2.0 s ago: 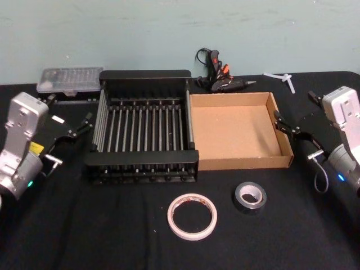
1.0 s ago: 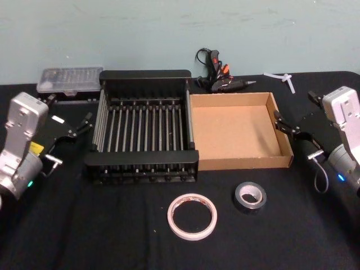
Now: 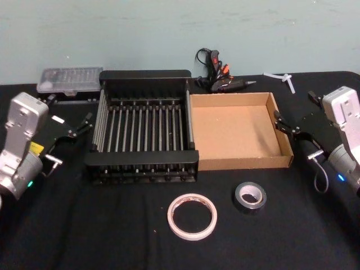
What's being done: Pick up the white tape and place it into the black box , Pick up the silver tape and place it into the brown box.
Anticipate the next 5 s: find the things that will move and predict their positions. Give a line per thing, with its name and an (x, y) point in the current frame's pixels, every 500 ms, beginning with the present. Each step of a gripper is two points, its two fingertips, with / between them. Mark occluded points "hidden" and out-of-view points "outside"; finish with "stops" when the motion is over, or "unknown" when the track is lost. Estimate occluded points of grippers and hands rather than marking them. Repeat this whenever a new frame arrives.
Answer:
robot's right gripper: (277, 108)/(309, 92) (276, 108)/(308, 92) (273, 109)/(306, 95) (263, 122)/(295, 108) (253, 149)/(284, 133) (254, 172)/(284, 155) (252, 187)/(282, 171) (250, 188)/(280, 173) (249, 187)/(278, 173) stops

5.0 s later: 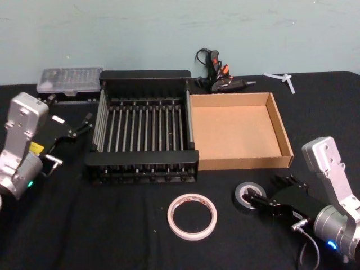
silver tape roll: (250, 197) (253, 197) (256, 196) (257, 187) (255, 161) (250, 136) (244, 115) (238, 117) (235, 123) (237, 127) (238, 132)
robot's right gripper: (250, 187)/(276, 174) (257, 184)/(269, 178) (262, 182)/(267, 180) (262, 172)/(267, 170) (264, 142)/(269, 140) (258, 112)/(263, 110) (251, 96)/(256, 94) (243, 103)/(247, 102) (241, 110)/(245, 109) (238, 110)/(248, 107) (231, 112)/(254, 104)

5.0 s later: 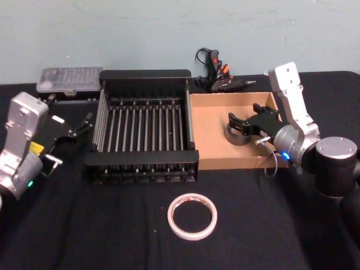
robot's right gripper: (231, 112)/(254, 104) (229, 113)/(257, 104) (230, 106)/(259, 97) (229, 111)/(257, 98) (229, 142)/(255, 122) (220, 172)/(244, 149) (202, 190)/(224, 164) (190, 194)/(210, 167) (185, 198)/(205, 171) (185, 203)/(204, 176) (185, 205)/(204, 177)

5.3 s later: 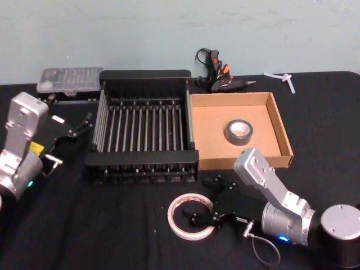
white tape roll: (192, 217) (192, 217) (192, 217) (192, 217) (191, 219) (191, 218) (192, 212) (190, 194) (176, 163) (165, 135) (156, 118)
robot's right gripper: (184, 207)/(203, 180) (184, 209)/(203, 182) (185, 208)/(202, 182) (190, 201)/(198, 189) (195, 197)/(197, 194) (195, 195)/(197, 192) (196, 187)/(198, 184) (196, 167)/(198, 164) (182, 137)/(185, 134) (174, 112)/(176, 109) (166, 97)/(168, 94)

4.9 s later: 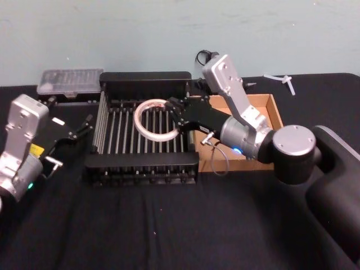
white tape roll: (157, 120) (154, 117) (157, 125) (161, 131) stops
robot's right gripper: (167, 99)/(169, 96) (164, 98)/(167, 96) (164, 100)/(167, 97) (157, 103)/(170, 92) (152, 107)/(176, 88) (155, 99)/(181, 80) (196, 78)/(225, 62) (231, 87)/(260, 74) (236, 103)/(265, 91) stops

